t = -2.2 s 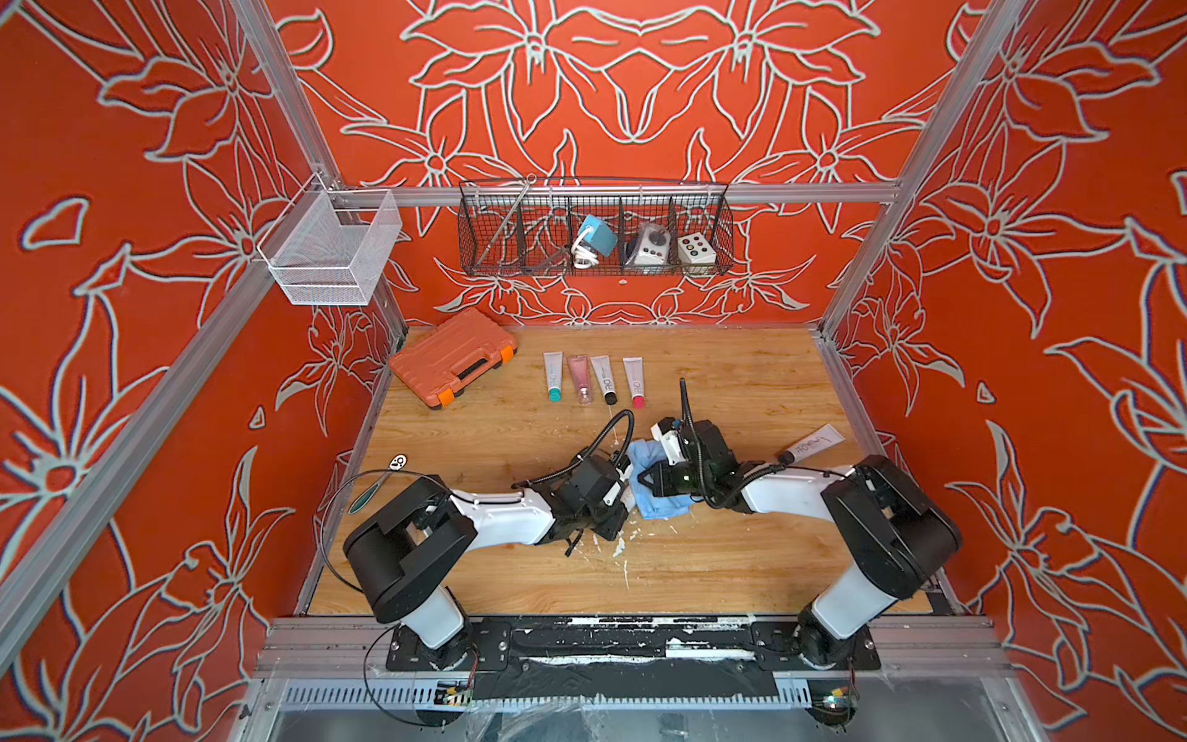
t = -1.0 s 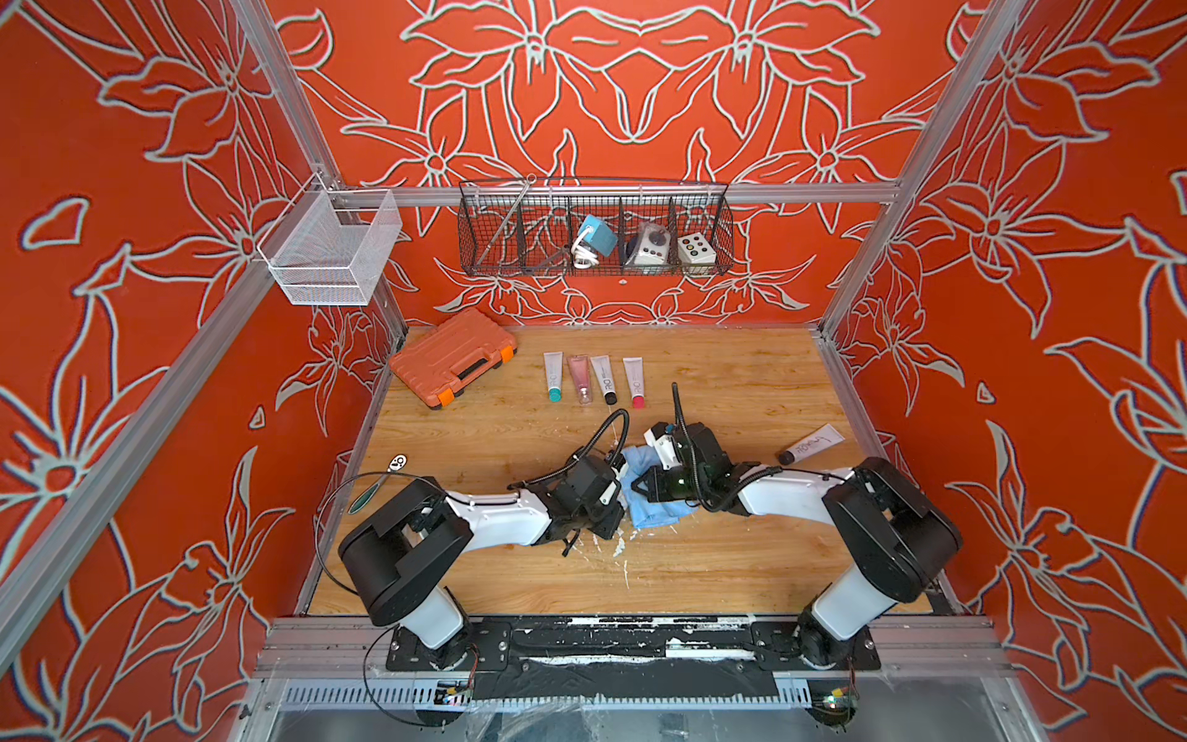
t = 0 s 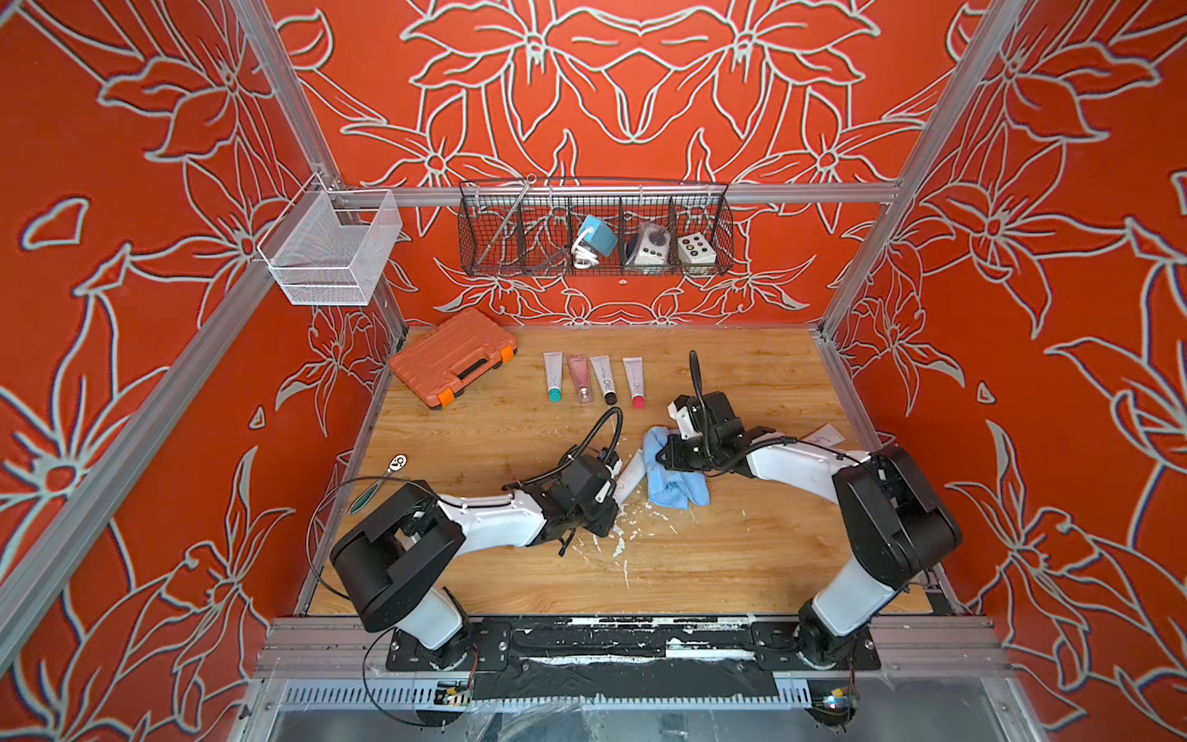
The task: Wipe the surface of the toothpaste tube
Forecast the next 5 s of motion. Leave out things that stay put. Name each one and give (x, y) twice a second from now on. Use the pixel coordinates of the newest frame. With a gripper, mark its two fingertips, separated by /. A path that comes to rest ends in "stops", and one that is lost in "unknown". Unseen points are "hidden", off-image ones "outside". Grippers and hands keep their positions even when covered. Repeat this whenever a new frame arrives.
blue cloth: (673, 469) (672, 466) (671, 465) (670, 464) (664, 469) (654, 478) (646, 486) (643, 490) (643, 490) (652, 479) (663, 468)
robot's right gripper: (657, 457)/(658, 458) (647, 456)/(648, 456) (623, 472)/(624, 472) (612, 492)/(613, 492) (628, 480)/(629, 480) (645, 465)/(646, 465) (652, 459)/(653, 459) (637, 471)/(638, 471) (611, 498)/(612, 498) (614, 496)/(616, 495) (636, 476)/(637, 476)

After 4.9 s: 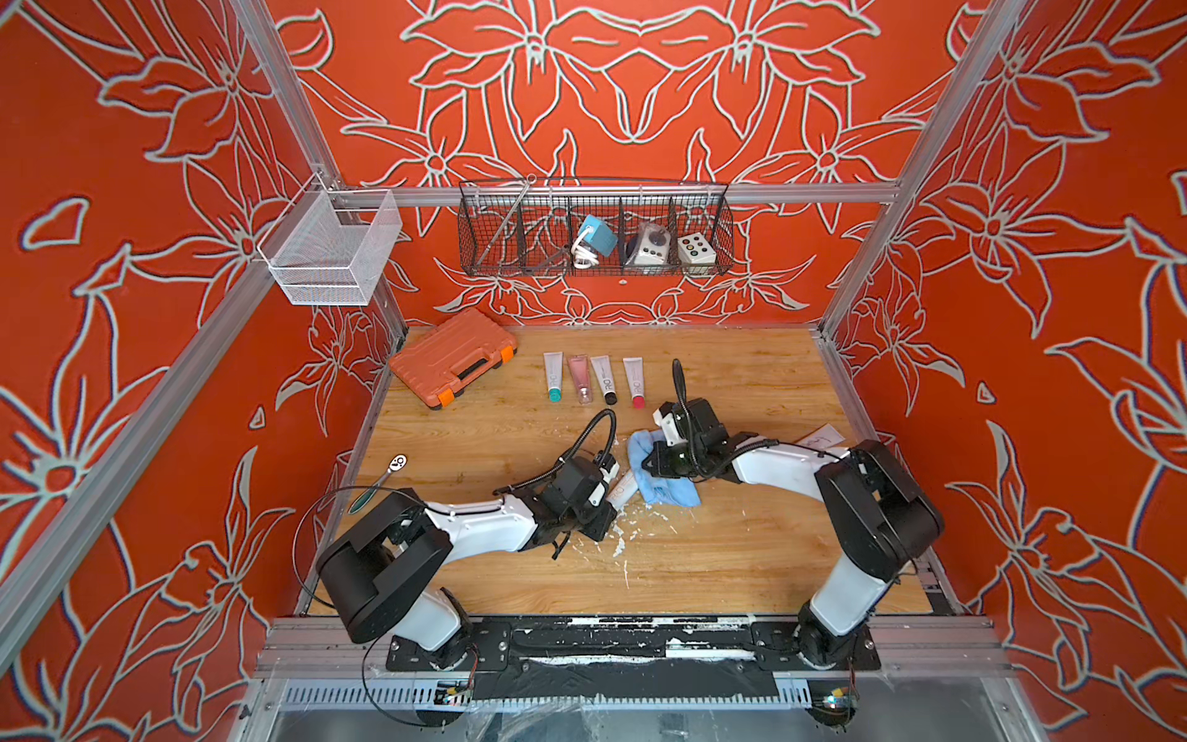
blue cloth: (662, 471) (668, 450) (700, 414) (763, 390) (785, 401) (782, 409) (776, 415) (787, 409) (801, 402) stops
toothpaste tube with orange cap: (623, 488) (629, 475) (641, 448) hidden (658, 382) hidden hidden hidden hidden (658, 380) (658, 380)
robot's left gripper: (606, 511)/(614, 516) (608, 509)/(617, 513) (623, 475)/(633, 477) (651, 449)/(660, 449) (663, 424)/(673, 423) (660, 402)/(670, 400) (653, 413)/(676, 412) (699, 419)/(723, 427) (775, 445)/(800, 462) (777, 455)/(801, 476) (782, 458)/(799, 474)
robot's right gripper: (633, 479)/(634, 479) (651, 449)/(652, 449) (691, 386)/(692, 386) (771, 376)/(773, 376) (795, 385)/(796, 385) (789, 397)/(791, 397) (785, 398)/(786, 398) (789, 396)/(791, 397) (811, 382)/(812, 382) stops

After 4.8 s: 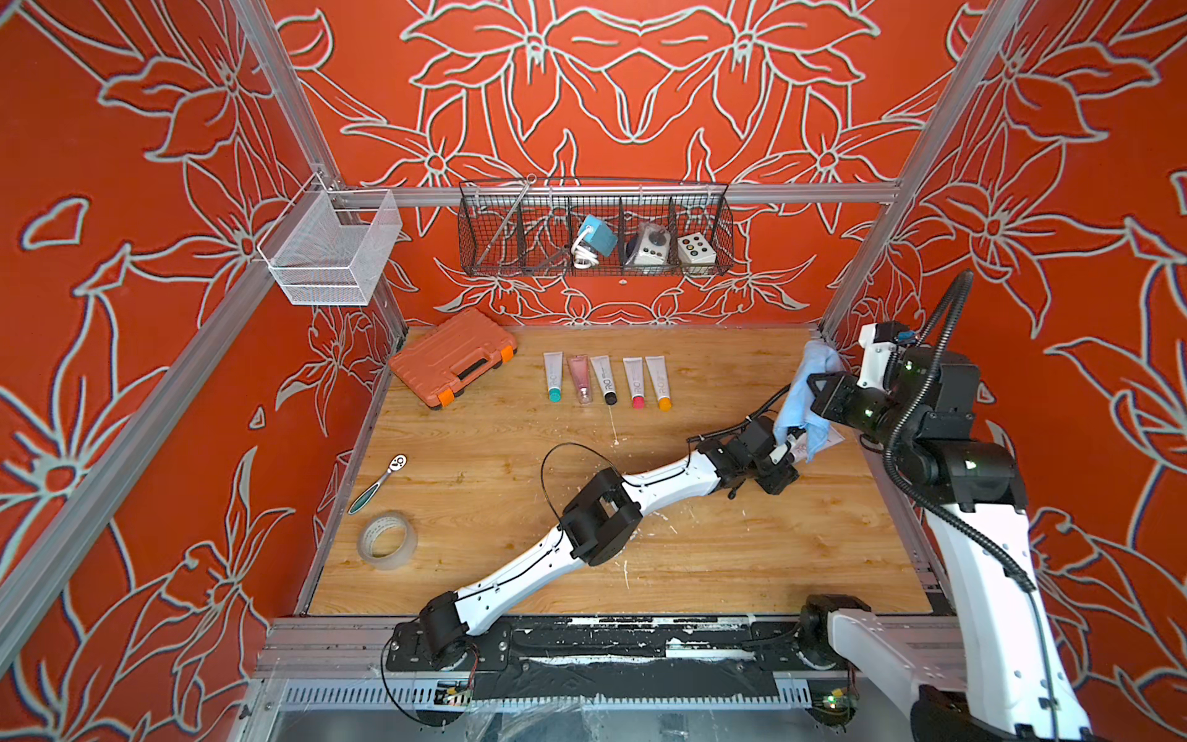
blue cloth: (809, 395) (805, 395) (803, 395) (803, 395) (803, 395) (800, 402) (779, 420) (764, 432) (762, 434) (759, 439) (730, 459)
pale pink toothpaste tube with black cap: (812, 443) (812, 443) (812, 443) (812, 443) (800, 452) (746, 458) (694, 477) (670, 486) stops
robot's left gripper: (780, 459)/(799, 477) (787, 453)/(798, 463) (787, 454)/(797, 463) (786, 459)/(794, 466) (773, 467)/(780, 473) (721, 472)/(729, 479) (656, 502)/(663, 509) (637, 507)/(651, 520) (639, 508)/(652, 521) (641, 513)/(648, 520) (626, 513)/(633, 520)
robot's right gripper: (811, 378)/(812, 378) (811, 377)/(812, 378) (811, 377)/(813, 378) (811, 377)/(813, 378) (811, 377)/(813, 378) (809, 384)/(810, 384) (785, 406)/(786, 407) (770, 413)/(771, 414) (769, 414)/(770, 415) (767, 417)/(768, 418) (735, 438)/(736, 438)

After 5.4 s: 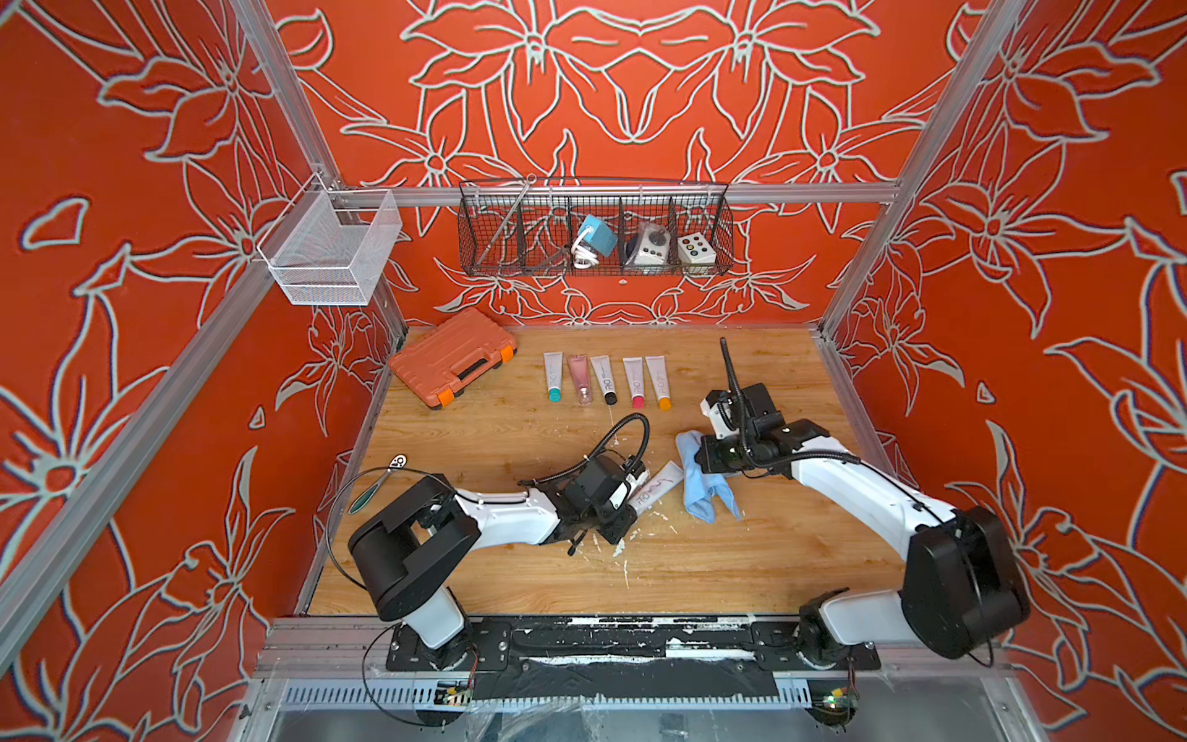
blue cloth: (705, 477) (693, 482) (683, 487) (667, 494) (663, 496) (680, 485) (697, 473) (694, 480) (664, 501) (653, 510) (658, 501)
robot's right gripper: (697, 458)/(698, 458) (678, 464)/(679, 464) (663, 480)/(664, 480) (637, 494)/(638, 494) (638, 494)/(639, 495) (663, 478)/(664, 478) (680, 467)/(681, 467) (672, 477)/(674, 477) (642, 497)/(643, 497) (629, 507)/(630, 507) (639, 494)/(640, 494)

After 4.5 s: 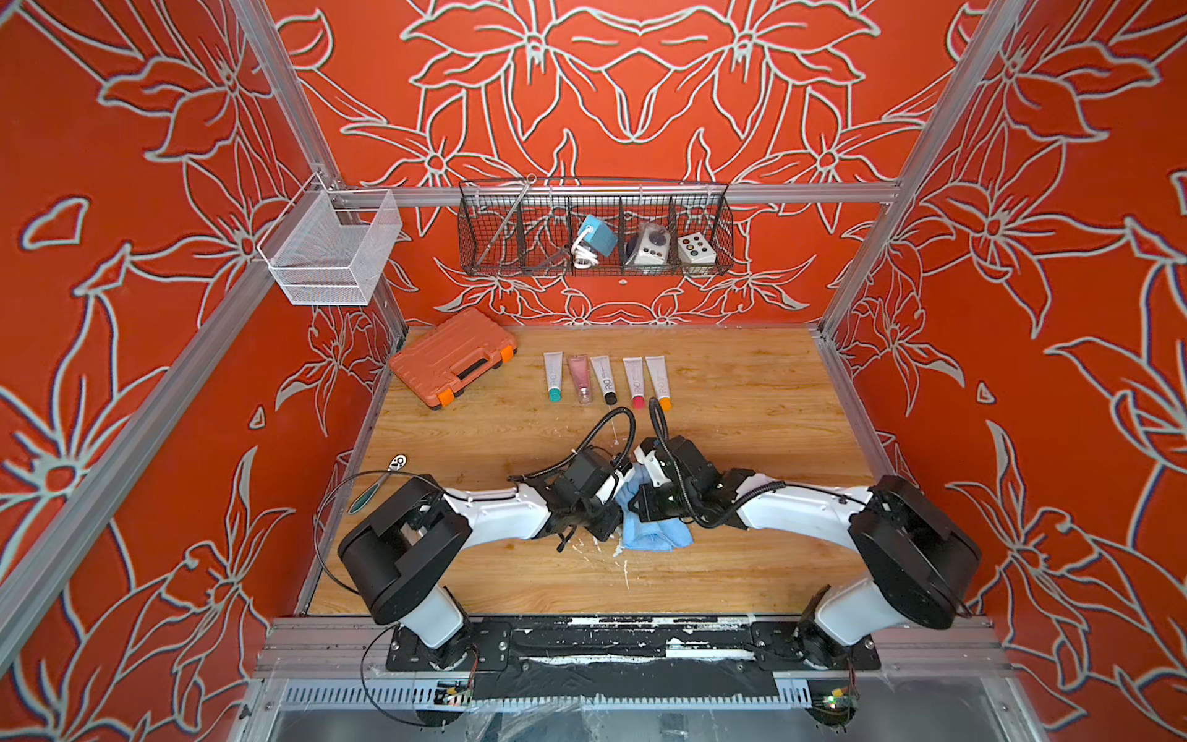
blue cloth: (653, 510) (658, 501) (681, 480) (695, 469) (689, 473) (672, 487) (658, 499) (658, 495) (678, 478) (691, 471) (682, 477)
robot's right gripper: (629, 507)/(630, 507) (639, 494)/(640, 494) (664, 472)/(665, 472) (677, 462)/(678, 462) (670, 466)/(671, 466) (650, 484)/(651, 484) (628, 499)/(629, 499) (637, 489)/(638, 489) (658, 469)/(660, 469) (677, 465)/(678, 465) (659, 472)/(660, 472)

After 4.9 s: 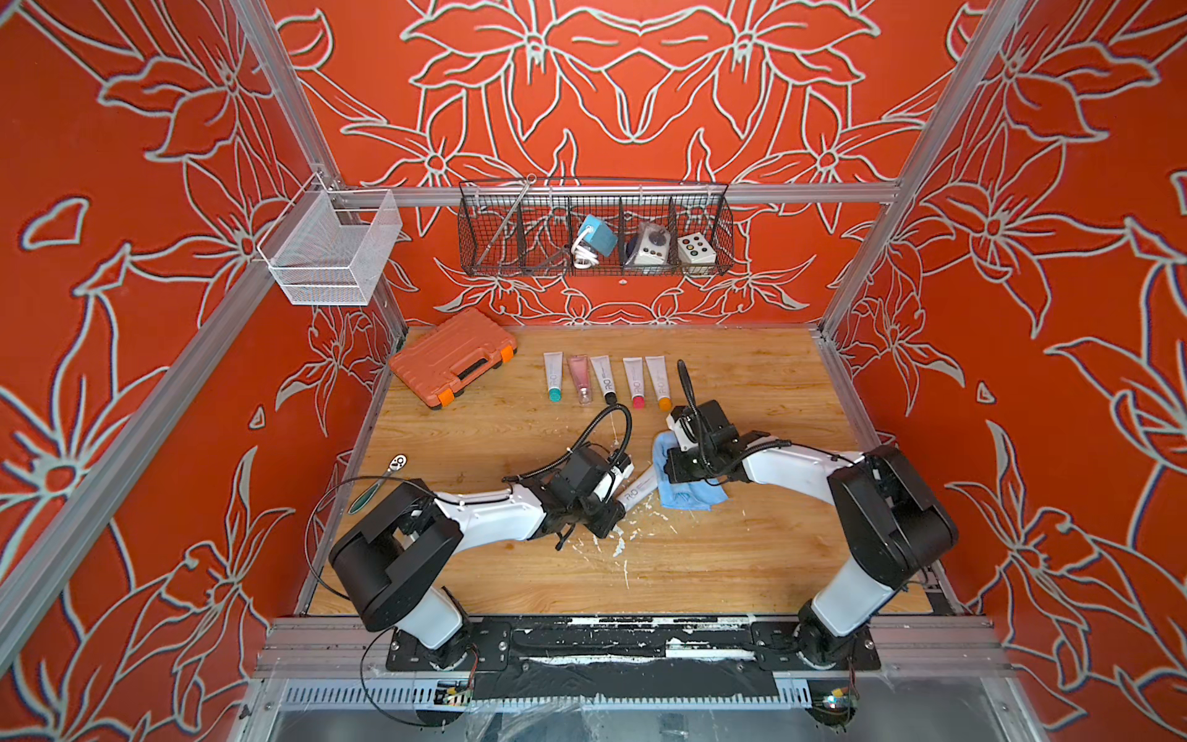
blue cloth: (686, 475) (663, 488) (657, 496) (660, 497) (686, 479) (688, 477) (671, 482) (684, 477) (748, 455) (785, 446) (786, 455)
pale pink toothpaste tube with black cap: (640, 486) (637, 488) hidden hidden (640, 489) (641, 488) (637, 490) (647, 477) (675, 447) (698, 416) (696, 394)
robot's left gripper: (616, 509)/(623, 515) (614, 511)/(622, 517) (614, 512)/(621, 518) (615, 511)/(622, 517) (617, 508)/(624, 515) (618, 508)/(625, 514) (616, 510)/(623, 516) (620, 507)/(627, 513) (663, 477)/(672, 481) (691, 441)/(700, 442) (689, 414)/(698, 413)
robot's right gripper: (664, 470)/(666, 470) (638, 486)/(639, 486) (619, 505)/(620, 505) (638, 490)/(639, 490) (671, 475)/(672, 475) (674, 471)/(676, 471) (647, 482)/(648, 482) (636, 480)/(638, 480) (743, 427)/(744, 427) (794, 435)/(796, 435) (798, 442)/(800, 442)

